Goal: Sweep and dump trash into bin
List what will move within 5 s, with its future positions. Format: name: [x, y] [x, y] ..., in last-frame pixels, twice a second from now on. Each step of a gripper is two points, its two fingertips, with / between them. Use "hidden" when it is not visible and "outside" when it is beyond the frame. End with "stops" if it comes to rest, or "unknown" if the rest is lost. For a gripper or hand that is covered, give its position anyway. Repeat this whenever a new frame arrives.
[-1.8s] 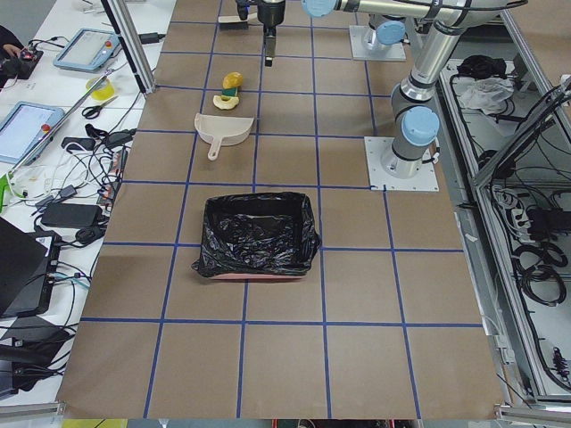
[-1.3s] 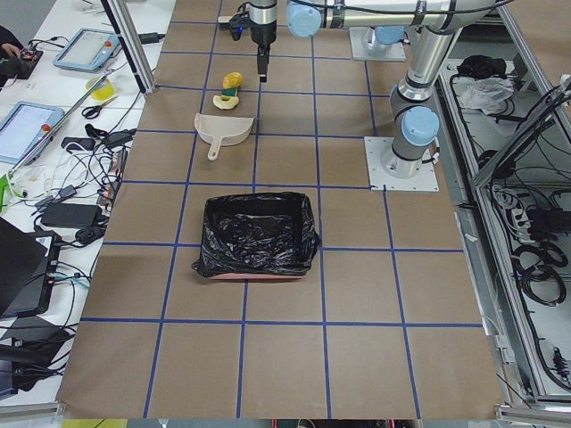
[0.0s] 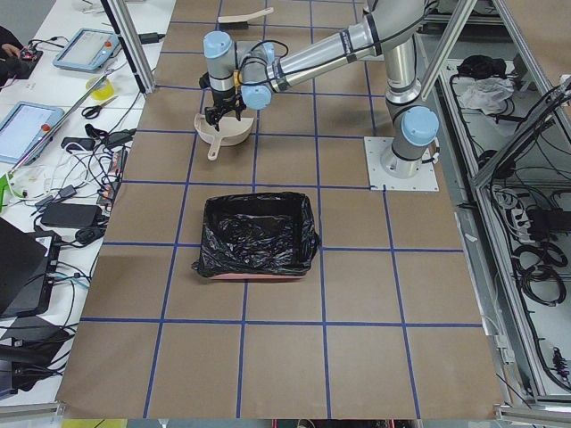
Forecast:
beige hand brush with black bristles: [241, 20] [241, 20] [241, 20] [241, 20] [241, 20] [241, 20] [239, 24] [235, 29] [232, 35] [234, 45] [237, 55]
robot's left gripper: [219, 130]/[238, 120] [206, 131]/[230, 129] [206, 138]/[228, 140] [203, 147]/[226, 148] [205, 148]/[228, 148] [207, 149]/[229, 149] [213, 151]/[222, 151] stops
robot's right gripper: outside [266, 10]/[262, 0] [265, 17]/[261, 8] [264, 20]/[261, 13] [264, 20]/[261, 14] [263, 20]/[262, 15] [263, 20]/[262, 17] [258, 18]/[257, 15] [254, 30]/[254, 27] [257, 48]/[258, 45] [261, 62]/[262, 58]

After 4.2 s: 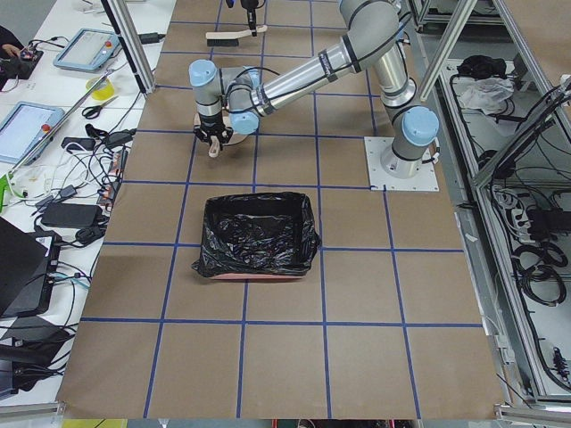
beige hand brush with black bristles: [231, 37] [236, 50] hidden hidden hidden hidden hidden hidden hidden hidden hidden
robot's right gripper: [254, 37]/[254, 34] [259, 52]/[260, 49] [262, 66]/[264, 62] [266, 72]/[267, 68] [265, 79]/[267, 76] [260, 93]/[262, 89] [260, 104]/[261, 100] [261, 112]/[263, 108] [265, 115]/[266, 112] [265, 113]/[267, 110] [258, 80]/[261, 76]

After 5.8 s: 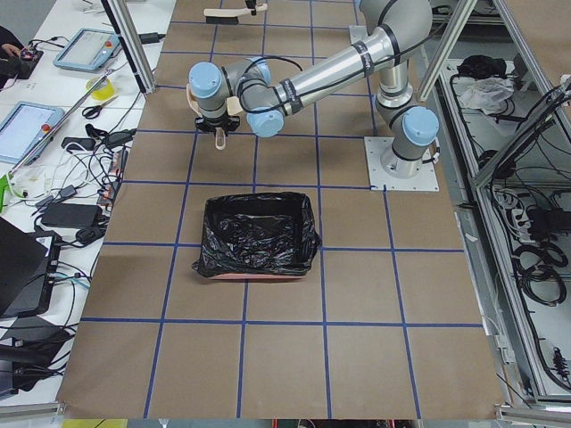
beige dustpan: [219, 106] [228, 121] [240, 149] [256, 198] [269, 226] [263, 221] [257, 216] [237, 187] [216, 148] [220, 136] [223, 128]
beige hand brush with black bristles: [229, 14] [236, 13] [241, 13] [242, 16] [242, 17] [242, 18] [243, 18] hidden hidden hidden [247, 21]
orange potato-shaped item: hidden hidden [218, 129] [230, 180] [239, 215] [235, 218] [232, 220] stops
pale curved bread piece: hidden hidden hidden [239, 193] hidden hidden [252, 231] stops
robot's left gripper: [216, 135]/[225, 134] [227, 151]/[238, 150] [240, 187]/[252, 186] [254, 240]/[266, 239] [258, 260]/[272, 259] [231, 248]/[245, 248] [222, 231]/[236, 231] [190, 176]/[201, 179] [174, 132]/[183, 137] [192, 132]/[202, 135] [208, 140]/[217, 141]
robot's right gripper: [253, 18]/[254, 14] [259, 10]/[259, 7] [262, 15]/[262, 12] [263, 17]/[263, 14] [263, 18]/[264, 15] [264, 19]/[264, 16] [264, 19]/[264, 16] [264, 20]/[264, 16] [262, 18]/[263, 11] outside outside

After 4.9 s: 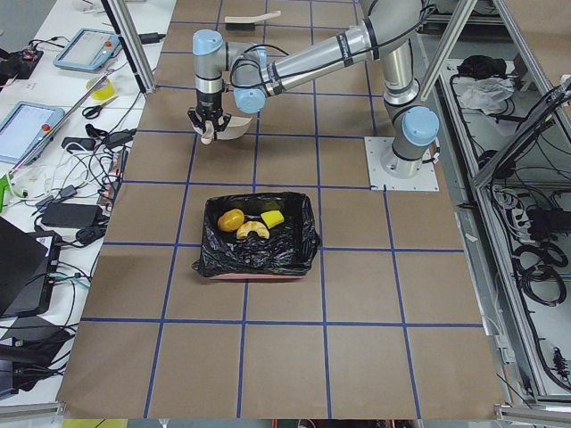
robot's left gripper: [206, 138]/[215, 139] [212, 144]/[220, 144] [213, 148]/[222, 148] [214, 147]/[222, 147] [213, 147]/[223, 147] [211, 139]/[226, 139] [220, 112]/[236, 111] [240, 95]/[256, 91] [251, 89]/[263, 77] [267, 83]/[269, 64] [275, 81]/[274, 63]

